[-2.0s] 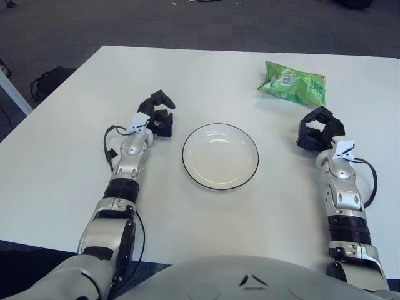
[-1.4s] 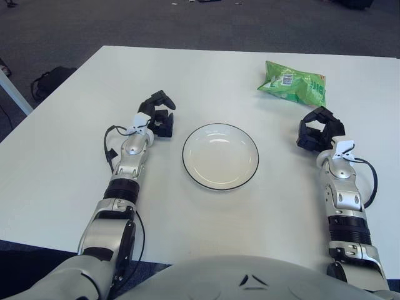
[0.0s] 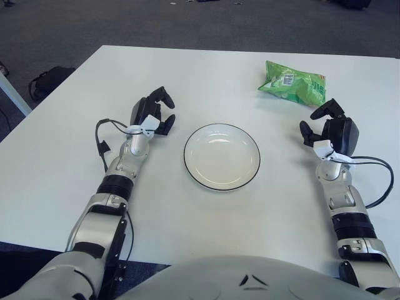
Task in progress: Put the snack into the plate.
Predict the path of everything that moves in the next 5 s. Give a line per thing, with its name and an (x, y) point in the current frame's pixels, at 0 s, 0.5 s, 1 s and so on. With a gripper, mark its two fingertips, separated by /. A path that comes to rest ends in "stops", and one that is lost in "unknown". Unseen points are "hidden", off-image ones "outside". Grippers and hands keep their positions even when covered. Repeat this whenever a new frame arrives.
green snack bag: (294, 84) (296, 84) (298, 84) (300, 84) (301, 84) (301, 84) (301, 84) (301, 85) (305, 87) (306, 90) (307, 93)
right gripper: (302, 122)/(311, 118) (304, 113)/(315, 104) (307, 104)/(319, 90) (309, 96)/(322, 77) (309, 90)/(318, 65) (302, 86)/(305, 58) (293, 93)/(294, 67) (288, 96)/(292, 73) (289, 102)/(294, 80) (291, 107)/(295, 82) (293, 111)/(295, 85)

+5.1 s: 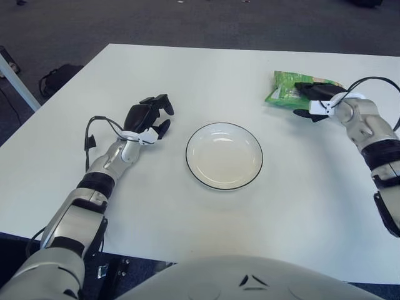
green snack bag: (308, 93) (309, 97) (309, 100) (307, 100) (306, 99) (305, 99) (304, 99) (304, 98) (307, 95) (298, 92) (274, 88)
right gripper: (293, 112)/(295, 85) (295, 102)/(300, 73) (297, 98)/(303, 68) (297, 101)/(303, 75) (297, 105)/(304, 82) (297, 106)/(305, 84) (296, 106)/(305, 84) (297, 106)/(308, 83) (301, 102)/(312, 79) (294, 100)/(303, 74) (273, 99)/(276, 68)

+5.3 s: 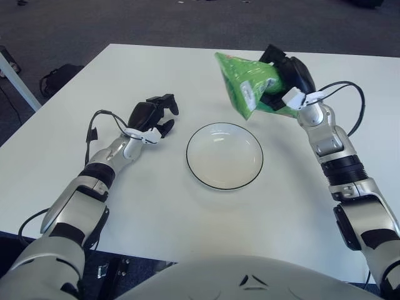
green snack bag: (259, 86) (239, 105) (225, 126) (224, 146) (227, 150) (228, 156) (229, 154) stops
left gripper: (173, 120)/(177, 114) (173, 119)/(177, 114) (173, 118)/(178, 113) (174, 118)/(178, 112) (175, 118)/(180, 114) (176, 121)/(181, 116) (177, 121)/(181, 116) (177, 121)/(181, 116) (177, 120)/(180, 115) (172, 119)/(175, 112) (163, 111)/(167, 104)
right gripper: (261, 98)/(259, 64) (250, 114)/(236, 82) (244, 131)/(218, 104) (244, 146)/(212, 125) (247, 151)/(214, 129) (250, 164)/(215, 138) (255, 161)/(210, 127) (269, 137)/(219, 98) (305, 99)/(250, 57) (319, 77)/(288, 30) (328, 58)/(313, 18)

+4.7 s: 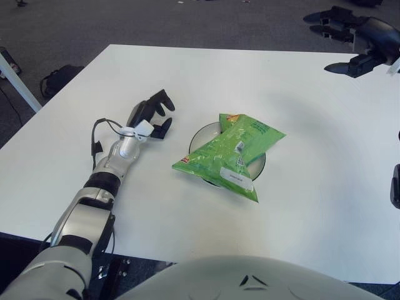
left gripper: (171, 118)/(174, 111) (158, 106)/(162, 100) (161, 103)/(165, 100) (161, 104)/(165, 101) (161, 104)/(166, 101) (162, 106)/(167, 102) (164, 106)/(169, 102) (164, 106)/(169, 102) stops
right gripper: (324, 68)/(303, 19) (331, 51)/(319, 18) (333, 55)/(322, 51) (348, 62)/(342, 59) (311, 105)/(312, 101) (302, 114)/(304, 109) (300, 117)/(302, 112) (295, 122)/(297, 117) (293, 124)/(297, 120) (297, 122)/(301, 121) (299, 122)/(302, 121)

